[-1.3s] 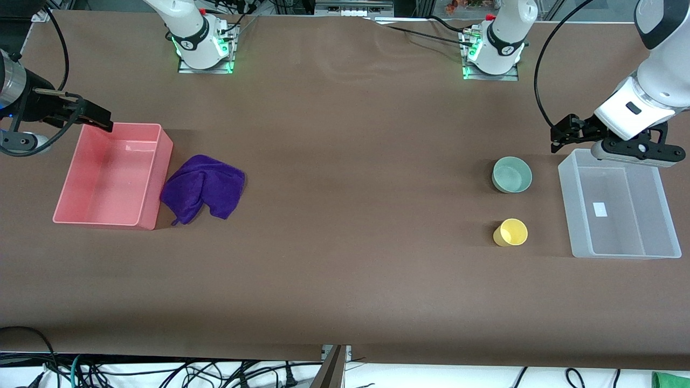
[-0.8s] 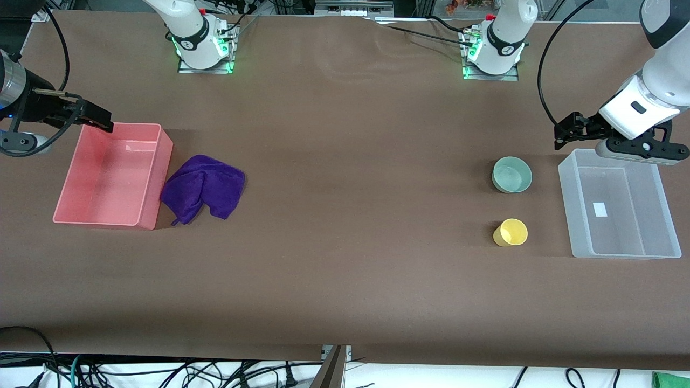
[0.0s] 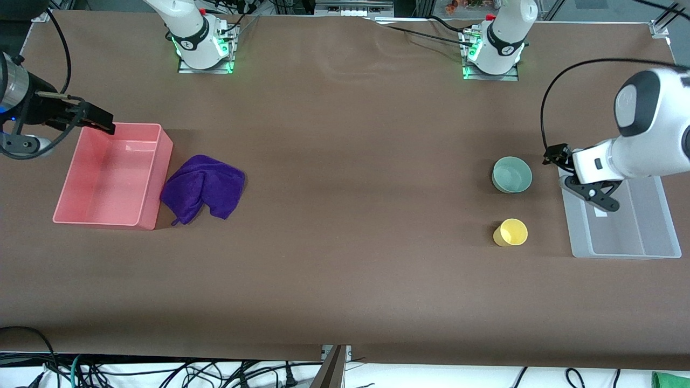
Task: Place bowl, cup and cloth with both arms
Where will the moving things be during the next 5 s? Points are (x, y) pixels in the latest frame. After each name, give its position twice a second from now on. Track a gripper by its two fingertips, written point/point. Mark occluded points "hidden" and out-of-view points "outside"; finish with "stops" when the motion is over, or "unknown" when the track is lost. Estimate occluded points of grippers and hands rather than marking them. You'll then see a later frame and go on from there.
green bowl: (512, 175) (512, 175) (512, 175) (512, 176) (560, 177) (584, 184) (598, 189) (600, 190) (601, 190) (601, 190) hidden
purple cloth: (203, 188) (203, 188) (203, 188) (203, 188) (207, 190) (206, 192) (202, 196) (166, 195) (127, 184) (103, 175) (111, 179)
robot's left gripper: (546, 162)/(575, 179) (519, 174)/(536, 198) (512, 183)/(520, 197) (517, 192)/(518, 193) (569, 195)/(570, 196) (618, 198)/(618, 199) (603, 203)/(607, 214) (606, 186)/(623, 214) (553, 196)/(579, 214) (523, 229)/(547, 237) (517, 231)/(526, 234)
robot's right gripper: (67, 128)/(112, 131) (101, 151)/(142, 153) (160, 182)/(192, 182) (177, 183)/(206, 183) (192, 184)/(217, 183) (207, 183)/(210, 183) (198, 190)/(199, 190) (150, 183)/(152, 182) (90, 169)/(92, 169) (80, 159)/(82, 159) (85, 159)/(90, 158)

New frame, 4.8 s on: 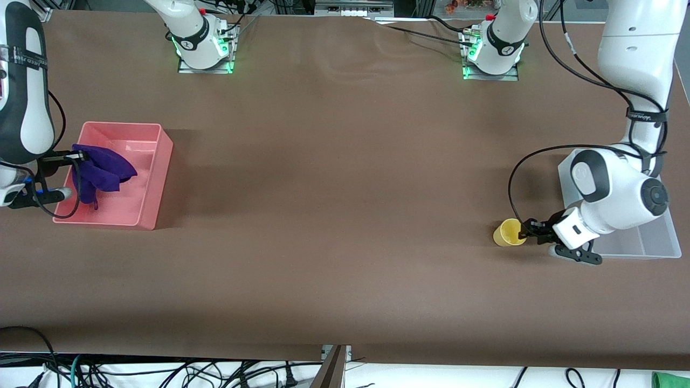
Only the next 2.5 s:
yellow cup: (511, 233) (508, 229) (557, 209) (617, 190) (603, 188) (603, 188)
purple cloth: (102, 172) (125, 189) stops
robot's left gripper: (519, 235)/(538, 240) (515, 231)/(516, 232) (580, 215)/(581, 215) (635, 197)/(636, 198) (619, 194)/(627, 202) (604, 180)/(634, 202)
robot's right gripper: (84, 156)/(86, 156) (79, 163)/(97, 160) (69, 172)/(105, 162) (78, 159)/(119, 149) (53, 153)/(99, 144) (56, 143)/(101, 135)

